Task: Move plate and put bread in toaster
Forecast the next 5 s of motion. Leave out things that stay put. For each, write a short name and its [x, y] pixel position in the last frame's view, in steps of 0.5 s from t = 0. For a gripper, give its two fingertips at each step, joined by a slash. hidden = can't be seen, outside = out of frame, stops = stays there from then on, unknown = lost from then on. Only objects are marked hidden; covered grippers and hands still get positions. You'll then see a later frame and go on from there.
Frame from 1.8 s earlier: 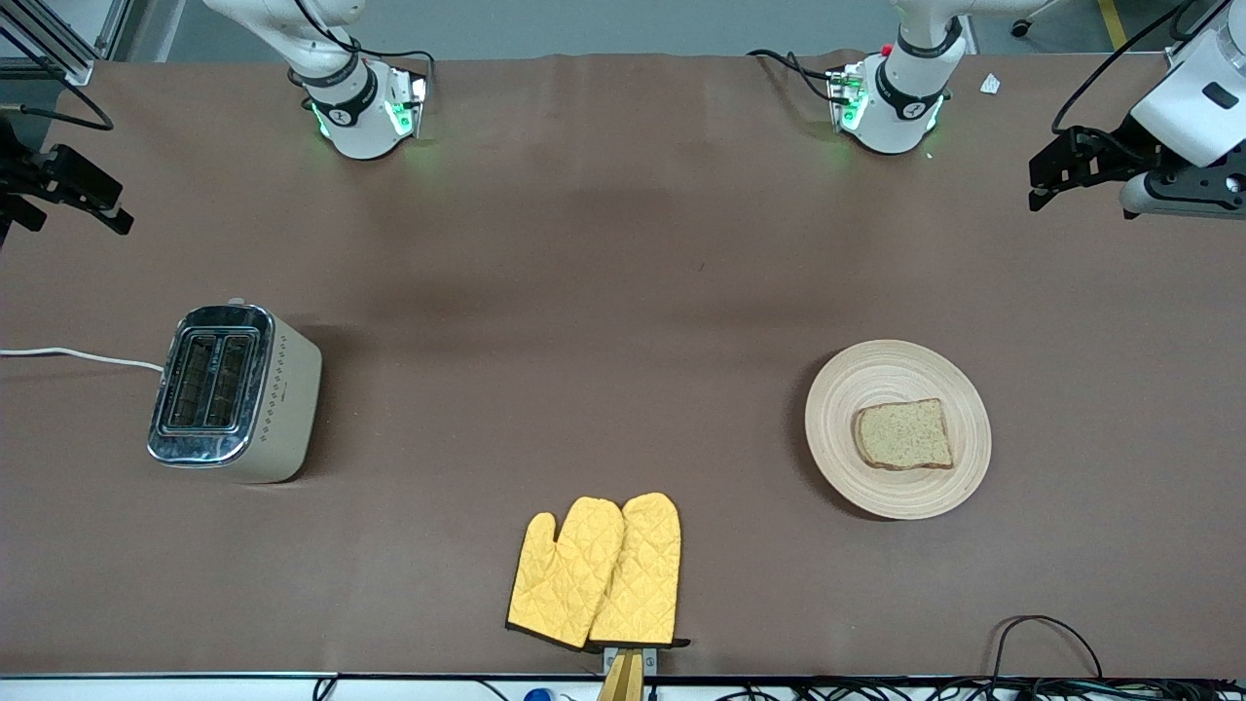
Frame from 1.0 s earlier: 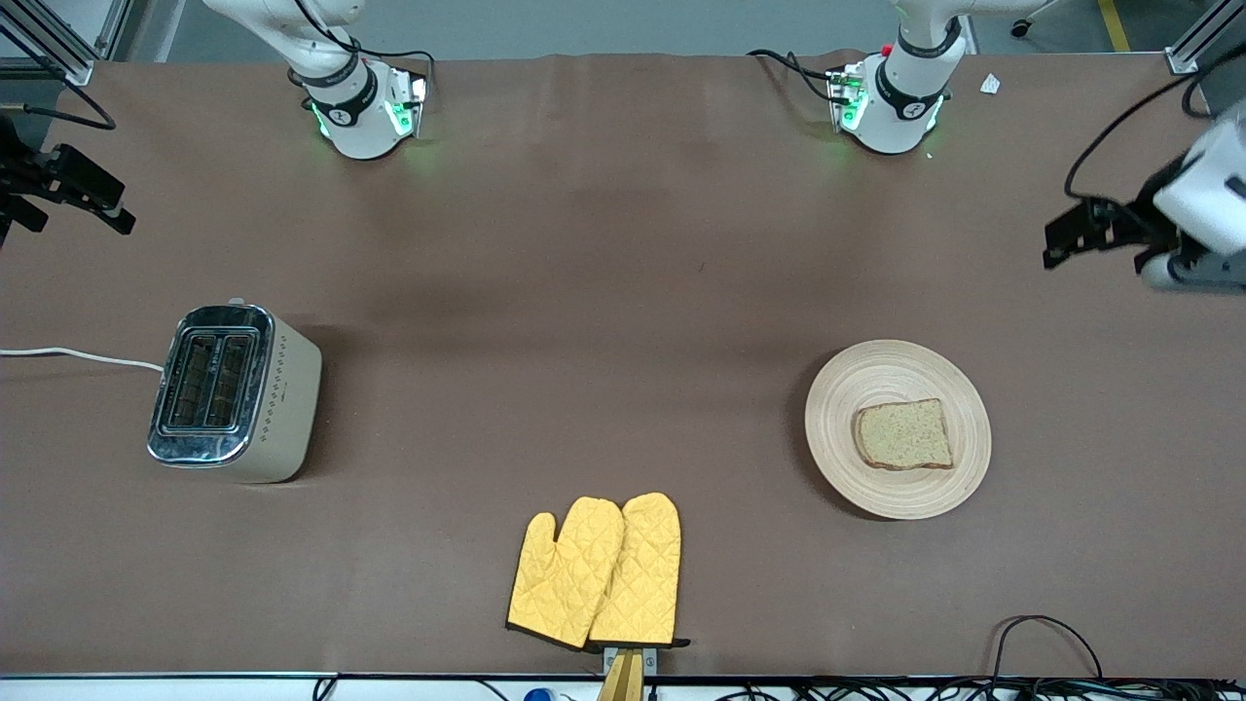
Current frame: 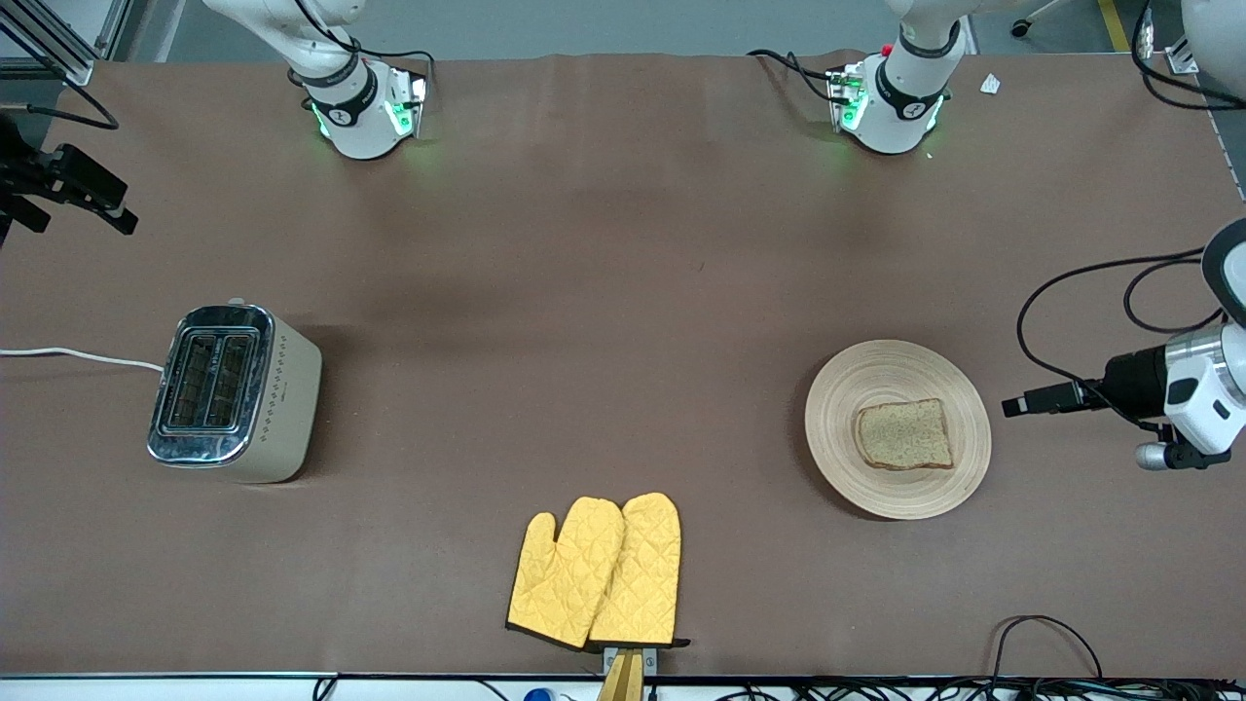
round wooden plate: [897, 428] [897, 428] [897, 428] [896, 428] [860, 425] [821, 420] [735, 389] [646, 375] [593, 380] [584, 385] [584, 386]
slice of bread: [903, 434] [903, 434] [903, 434] [902, 434] [866, 431] [827, 426] [742, 399] [653, 385] [602, 387] [593, 392] [592, 393]
robot's left gripper: [1006, 410]/[1046, 407] [1003, 432]/[1027, 436] [979, 437]/[993, 441] [967, 438]/[972, 439] [952, 438]/[954, 439] [893, 430]/[895, 433] [806, 405]/[808, 408] [712, 399]/[715, 401] [662, 393]/[665, 395] [651, 393]/[656, 397] [673, 415]/[698, 424]
robot's right gripper: [48, 225]/[130, 227] [50, 225]/[131, 227] [50, 225]/[131, 227] [50, 225]/[132, 227] [50, 225]/[132, 227] [50, 225]/[132, 227] [50, 225]/[132, 227] [50, 225]/[132, 227] [50, 226]/[132, 228] [53, 226]/[135, 227] [97, 224]/[176, 223]

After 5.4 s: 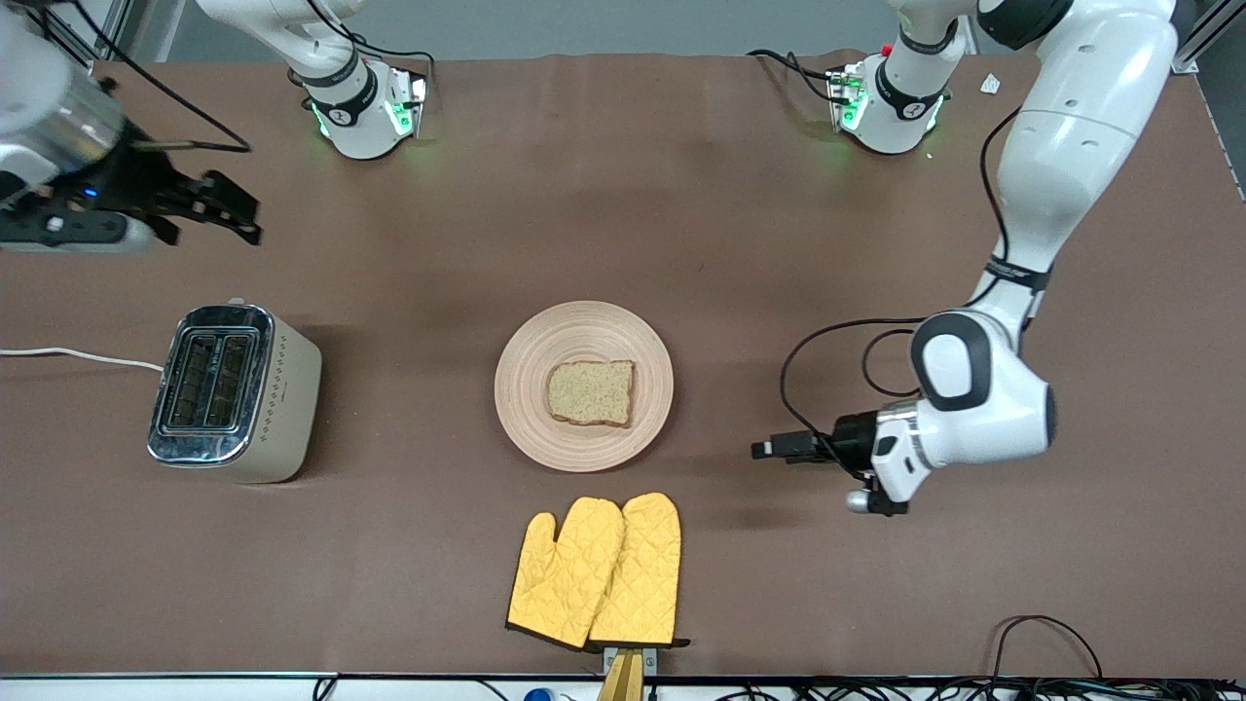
slice of bread: [592, 393] [592, 393] [592, 393] [592, 393] [592, 393] [592, 393] [585, 400] [552, 406] [449, 392] [292, 391] [183, 380]
robot's left gripper: [751, 452]/[782, 457] [827, 464]/[873, 472] [923, 419]/[989, 426] [974, 352]/[1056, 356] [1022, 272]/[1112, 271] [1029, 248]/[1118, 246] [1029, 248]/[1117, 245] [1022, 254]/[1107, 252] stops
robot's right gripper: [177, 237]/[253, 237] [367, 303]/[433, 307] [488, 365]/[545, 370] [507, 391]/[557, 398] [530, 387]/[567, 390] [544, 393]/[567, 395] [554, 395]/[559, 396] [523, 404]/[528, 404] [401, 387]/[407, 388] [235, 390]/[243, 390] [134, 375]/[142, 374]

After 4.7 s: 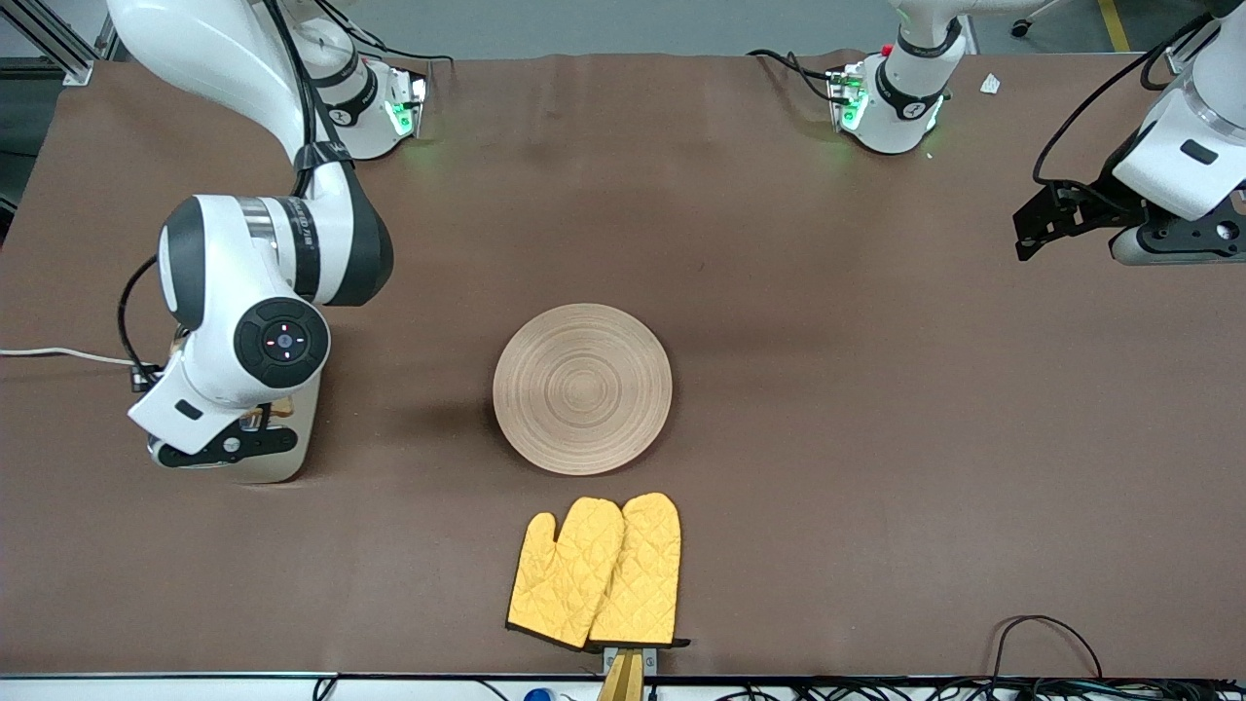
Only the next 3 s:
slice of bread: [245, 384] [137, 378] [150, 380] [167, 382] [194, 383] hidden [216, 388]
robot's right gripper: [181, 381]/[189, 380] [112, 379]/[121, 378] [113, 388]/[122, 388] [147, 380]/[153, 380] [178, 379]/[183, 380] [210, 370]/[252, 378] [173, 328]/[252, 341]

